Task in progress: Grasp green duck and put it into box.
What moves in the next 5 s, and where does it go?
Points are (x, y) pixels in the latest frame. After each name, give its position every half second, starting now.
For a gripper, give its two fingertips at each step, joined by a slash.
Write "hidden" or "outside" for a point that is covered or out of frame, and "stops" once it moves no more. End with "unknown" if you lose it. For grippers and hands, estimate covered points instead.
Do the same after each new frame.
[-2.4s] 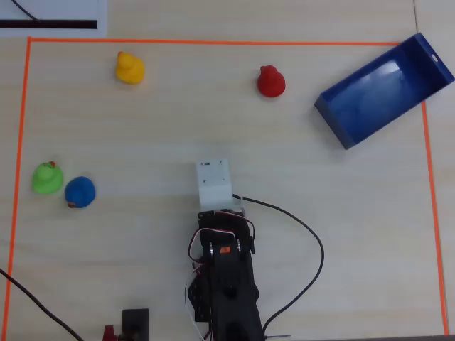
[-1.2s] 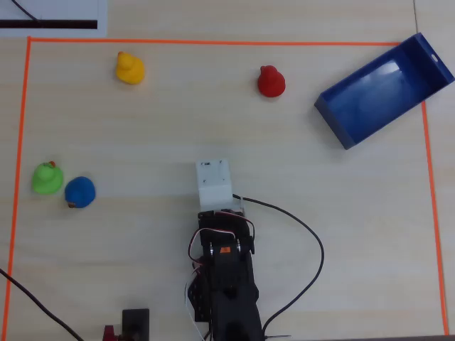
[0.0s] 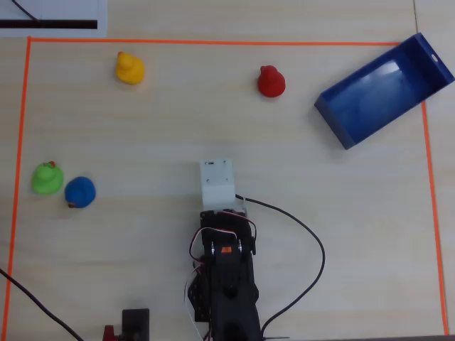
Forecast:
gripper: (222, 214)/(217, 214) (222, 213)/(213, 214) (198, 190)/(172, 198) (121, 181)/(85, 194) (82, 162)/(40, 171) (61, 188)/(20, 200) (59, 185)/(20, 196) (65, 170)/(28, 179) (66, 165)/(31, 174) (70, 171)/(40, 179) (70, 170)/(50, 175)

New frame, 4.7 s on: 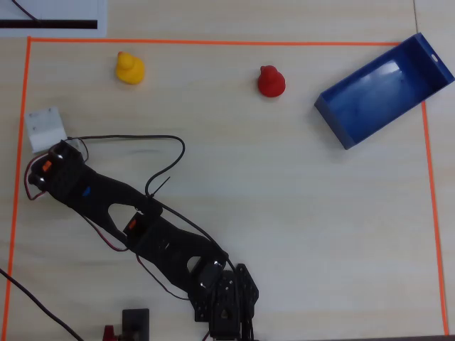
green rubber duck: hidden hidden (73, 115) (212, 76) (360, 85) (370, 65) (385, 90) hidden (373, 88) stops
gripper: (71, 171)/(40, 179) (69, 164)/(61, 165) (81, 124)/(74, 125) (216, 80)/(210, 78) (361, 93)/(356, 88) (375, 72)/(371, 67) (391, 89)/(388, 85) (383, 94)/(378, 90) (382, 97)/(361, 81) (396, 38)/(383, 26) (259, 112)/(259, 112)

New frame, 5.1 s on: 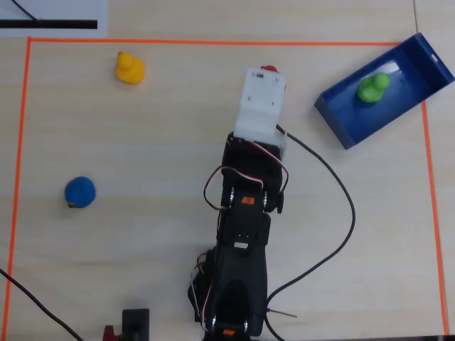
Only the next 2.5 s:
gripper: (255, 131)/(255, 131) (233, 181)/(233, 181) (222, 205)/(222, 205) (221, 212)/(221, 212) stops

